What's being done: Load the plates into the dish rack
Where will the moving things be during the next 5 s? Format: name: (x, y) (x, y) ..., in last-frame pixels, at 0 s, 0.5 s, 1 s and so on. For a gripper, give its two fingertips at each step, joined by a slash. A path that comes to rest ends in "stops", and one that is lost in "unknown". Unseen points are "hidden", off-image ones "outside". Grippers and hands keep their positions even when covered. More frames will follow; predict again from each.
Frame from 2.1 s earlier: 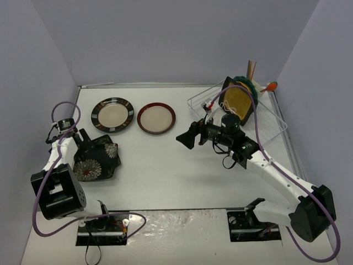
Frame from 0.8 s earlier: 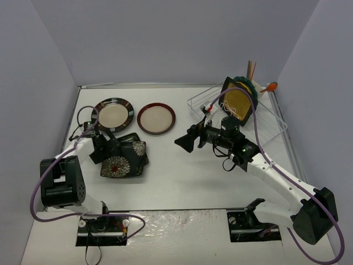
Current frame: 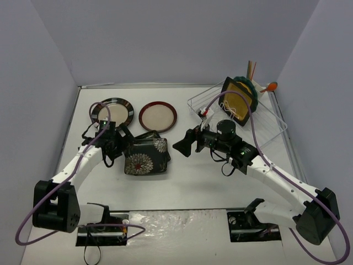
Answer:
black square floral plate: (146, 156) (146, 156) (146, 157) (148, 154) (145, 154) (143, 153) (144, 145) (149, 130) (152, 130) (152, 131) (189, 118)
robot's left gripper: (123, 153)/(137, 143) (127, 167)/(140, 158) (131, 170)/(138, 165) (133, 165)/(134, 164) (129, 168)/(130, 167) (129, 163)/(129, 162) (131, 156)/(132, 155) (135, 142)/(136, 142) (137, 141)/(137, 140) (137, 147)/(140, 144) (124, 149)/(137, 141)
robot's right gripper: (173, 146)/(185, 136) (170, 151)/(181, 141) (167, 153)/(180, 142) (164, 156)/(176, 146) (161, 160)/(173, 149) (157, 157)/(170, 151) (163, 141)/(176, 142) (157, 136)/(169, 139) (160, 131)/(165, 132) (163, 129)/(164, 129) (195, 117)/(196, 116)

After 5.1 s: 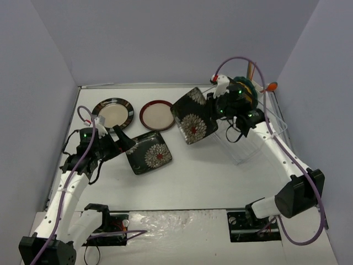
black square floral plate: (194, 116) (234, 98) (233, 102) (230, 104) stops
robot's left gripper: (121, 150)/(135, 143) (104, 153)/(123, 149) (102, 154)/(121, 149) (103, 154)/(122, 149) (103, 154)/(122, 149) (104, 155)/(123, 150) (118, 164)/(134, 157) (129, 164)/(140, 156) (134, 160)/(138, 157) (136, 160)/(136, 160) (135, 163)/(135, 163)
robot's right gripper: (202, 110)/(203, 110) (240, 90)/(241, 90) (236, 94)/(237, 93) (234, 97)/(235, 96) (232, 95)/(235, 93) (229, 93)/(243, 84) (214, 94)/(233, 87) (186, 129)/(198, 123) (178, 139)/(189, 132) (173, 146)/(184, 142) (167, 153)/(179, 152)

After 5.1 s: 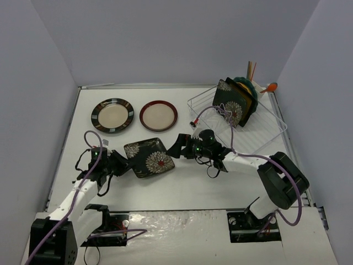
black square floral plate: (149, 158) (151, 153) (156, 151) (161, 148) (180, 130) (215, 95) (225, 97) (226, 105) stops
robot's left gripper: (135, 163)/(135, 163) (136, 159)/(136, 159) (140, 156)/(140, 156) (140, 155)/(141, 155) (125, 147)/(138, 139) (102, 157)/(120, 149) (99, 157)/(118, 150) (98, 157)/(117, 150) (99, 156)/(117, 149) (99, 156)/(117, 149) (98, 155)/(113, 144)
robot's right gripper: (166, 153)/(178, 152) (165, 154)/(177, 155) (160, 151)/(169, 151) (166, 146)/(167, 146) (189, 129)/(190, 128) (224, 88)/(225, 87) (233, 93)/(234, 92) (231, 101)/(232, 100) (229, 102)/(230, 101) (229, 98)/(234, 95) (226, 86)/(246, 78)

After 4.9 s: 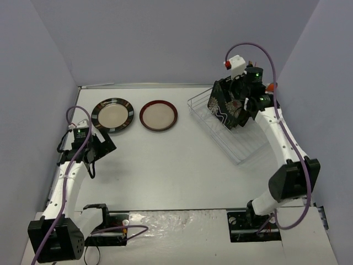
round plate with dark striped rim: (113, 115) (113, 115) (113, 115) (113, 115) (115, 127) (117, 132) (117, 131) (124, 119) (131, 114) (139, 114) (144, 116)
robot's left gripper: (97, 157)/(114, 147) (96, 144)/(107, 130) (97, 131)/(104, 120) (101, 125)/(103, 123) (105, 139)/(106, 137) (105, 142)/(106, 141) (105, 138)/(105, 138) (107, 126)/(108, 126) (119, 124)/(119, 124) (124, 123)/(124, 123) (126, 128)/(126, 126)
robot's right gripper: (226, 91)/(243, 82) (214, 98)/(232, 93) (205, 108)/(220, 103) (203, 110)/(218, 104) (201, 113)/(215, 106) (191, 120)/(205, 113) (185, 124)/(198, 117) (162, 123)/(174, 122) (149, 112)/(161, 115) (151, 113)/(158, 115) (158, 112)/(158, 112)

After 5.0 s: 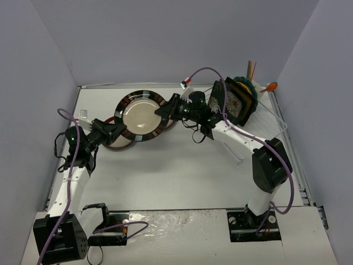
round plate with dark striped rim: (142, 116) (183, 113) (215, 104) (224, 103) (221, 107) stops
round plate with red rim: (119, 132) (119, 132) (119, 132) (119, 132) (119, 132) (119, 132) (119, 132) (119, 132) (120, 131) (123, 139) (133, 146)
robot's left gripper: (125, 126)/(125, 125) (111, 133)/(122, 122) (94, 150)/(111, 141) (94, 156)/(111, 147) (94, 156)/(112, 148) (94, 156)/(112, 148) (98, 156)/(114, 146) (103, 150)/(114, 138) (106, 145)/(110, 139) (110, 151)/(111, 150) (119, 157)/(119, 157)
robot's right gripper: (156, 112)/(157, 112) (192, 107)/(193, 107) (226, 90)/(227, 89) (229, 94)/(230, 94) (224, 99)/(224, 98) (221, 96)/(229, 90) (223, 86)/(243, 78) (212, 108)/(229, 104) (209, 113)/(224, 108) (180, 128)/(193, 124) (157, 151)/(170, 152)

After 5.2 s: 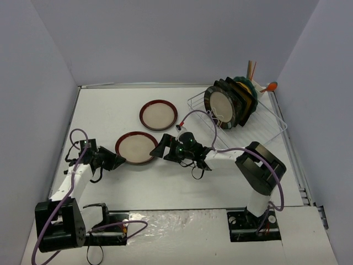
round plate with red rim: (137, 147) (139, 148) (141, 149) (142, 150) (157, 137) (188, 106) (214, 101) (217, 107) (216, 113) stops
robot's left gripper: (125, 160)/(125, 159) (129, 160)/(129, 159) (131, 160)/(131, 160) (132, 165)/(133, 165) (132, 172)/(136, 160) (121, 161)/(132, 148) (106, 159)/(123, 151) (106, 161)/(123, 153) (106, 161)/(123, 153) (109, 158)/(125, 150) (121, 147)/(135, 137)
robot's right gripper: (150, 154)/(163, 157) (148, 153)/(159, 159) (146, 151)/(155, 158) (150, 152)/(151, 154) (158, 149)/(160, 149) (193, 105)/(196, 104) (221, 95)/(223, 93) (222, 100)/(224, 98) (219, 109)/(221, 108) (213, 106)/(223, 100) (221, 91)/(243, 84)

